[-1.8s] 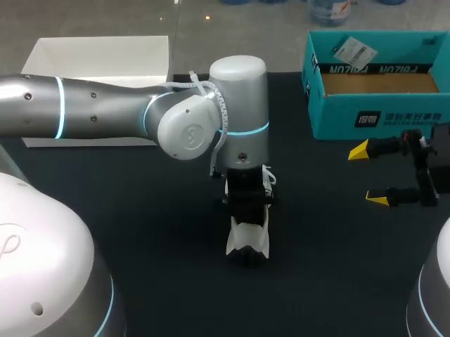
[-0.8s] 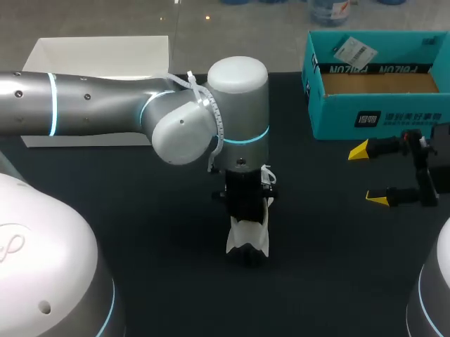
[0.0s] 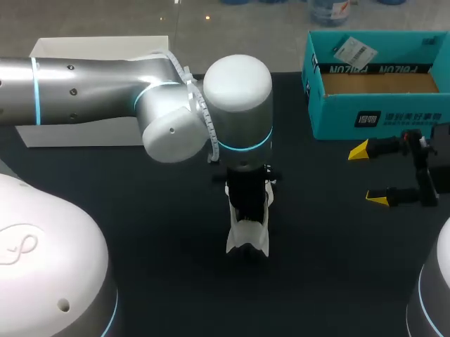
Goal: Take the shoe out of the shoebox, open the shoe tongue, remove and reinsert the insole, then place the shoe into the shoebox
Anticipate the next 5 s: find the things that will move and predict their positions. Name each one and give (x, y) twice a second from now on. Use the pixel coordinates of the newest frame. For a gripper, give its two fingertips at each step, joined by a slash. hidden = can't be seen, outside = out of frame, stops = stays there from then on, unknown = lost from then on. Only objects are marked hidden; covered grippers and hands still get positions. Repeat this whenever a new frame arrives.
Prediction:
robot's left gripper: (254, 198)/(245, 199) (268, 192)/(232, 193) (268, 171)/(231, 173) (256, 149)/(245, 150) (248, 172)/(247, 172) (253, 176)/(252, 176) (247, 195)/(247, 195) (251, 177)/(251, 177) (251, 189)/(250, 189) (245, 201)/(245, 201) (248, 206)/(244, 224)

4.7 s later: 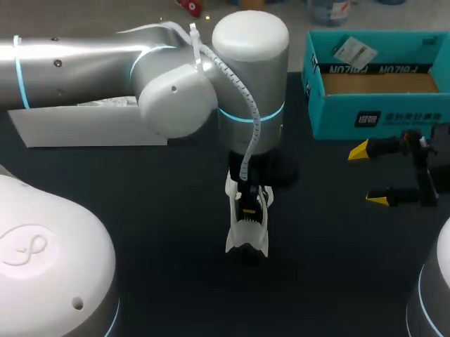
white sneaker with black logo: (249, 207) (249, 207) (249, 207) (249, 207) (249, 207) (254, 176) (256, 149) (252, 126) (233, 102) (191, 77) (145, 58)
robot's left gripper: (250, 206)/(249, 210) (250, 212)/(245, 235) (246, 231)/(244, 245) (245, 237)/(243, 259) (244, 249)/(244, 256) (250, 230)/(249, 236) (248, 189)/(245, 196) (237, 164)/(234, 171) (225, 159)/(221, 165) (174, 121)/(171, 126) (124, 93)/(121, 98)

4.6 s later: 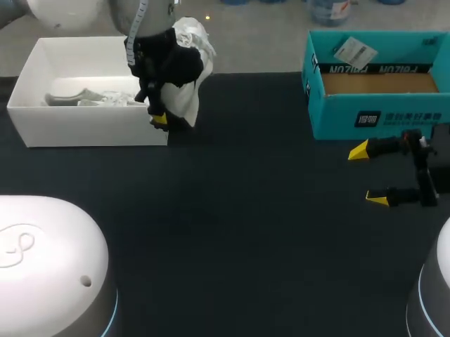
white sneaker with black logo: (182, 72) (136, 54) (98, 39) (71, 29) (60, 21) (64, 21) (69, 22) (79, 26) (86, 40) (91, 47) (94, 57)
robot's left gripper: (164, 116)/(161, 121) (115, 88)/(112, 93) (79, 73)/(75, 77) (54, 57)/(51, 61) (45, 51)/(42, 54) (44, 49)/(40, 52) (40, 47)/(35, 50) (32, 42)/(26, 43) (32, 41)/(25, 40) (38, 43)/(32, 41) (43, 47)/(37, 45)

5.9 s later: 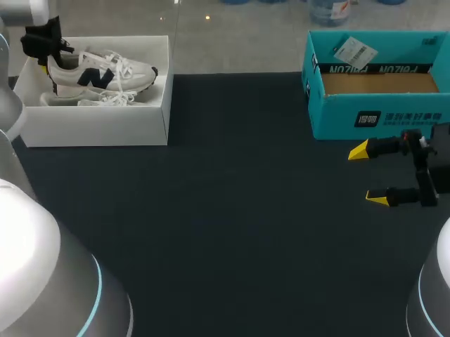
white sneaker with black logo: (101, 76) (102, 80) (104, 85) stops
robot's left gripper: (55, 75)/(50, 73) (60, 89)/(55, 88) (71, 81)/(48, 77) (68, 61)/(39, 58) (60, 48)/(28, 46) (60, 51)/(28, 48) (43, 65)/(19, 63) (45, 89)/(27, 87) (52, 100)/(34, 98) (57, 111)/(39, 109) (52, 117)/(45, 117)

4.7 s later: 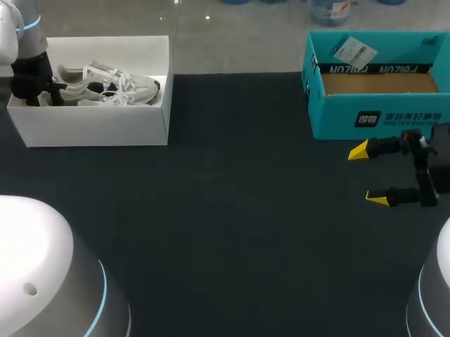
white sneaker with black logo: (96, 112) (96, 109) (93, 90) (87, 62) (84, 50) (87, 53) (92, 66) (109, 89) (145, 120) (180, 145) (214, 168)
robot's left gripper: (58, 115)/(41, 114) (51, 115)/(46, 114) (43, 94)/(37, 93) (33, 62)/(27, 61) (27, 50)/(21, 49) (28, 52)/(22, 51) (30, 71)/(23, 71) (45, 94)/(38, 93) (74, 122)/(66, 121) (105, 146)/(97, 145) (137, 169)/(129, 168)

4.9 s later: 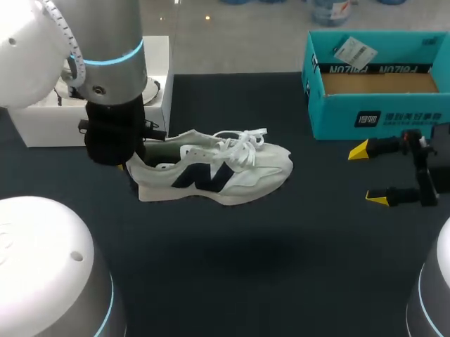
white sneaker with black logo: (210, 168) (228, 171) (230, 204) (232, 225) (233, 229) stops
robot's left gripper: (133, 167)/(126, 166) (153, 171)/(146, 170) (162, 200)/(155, 199) (167, 216)/(160, 215) (173, 224)/(162, 222) (190, 208)/(152, 211) (165, 187)/(129, 206) (157, 185)/(123, 208) (140, 179)/(114, 209) (133, 174)/(121, 208) (132, 196)/(126, 227)

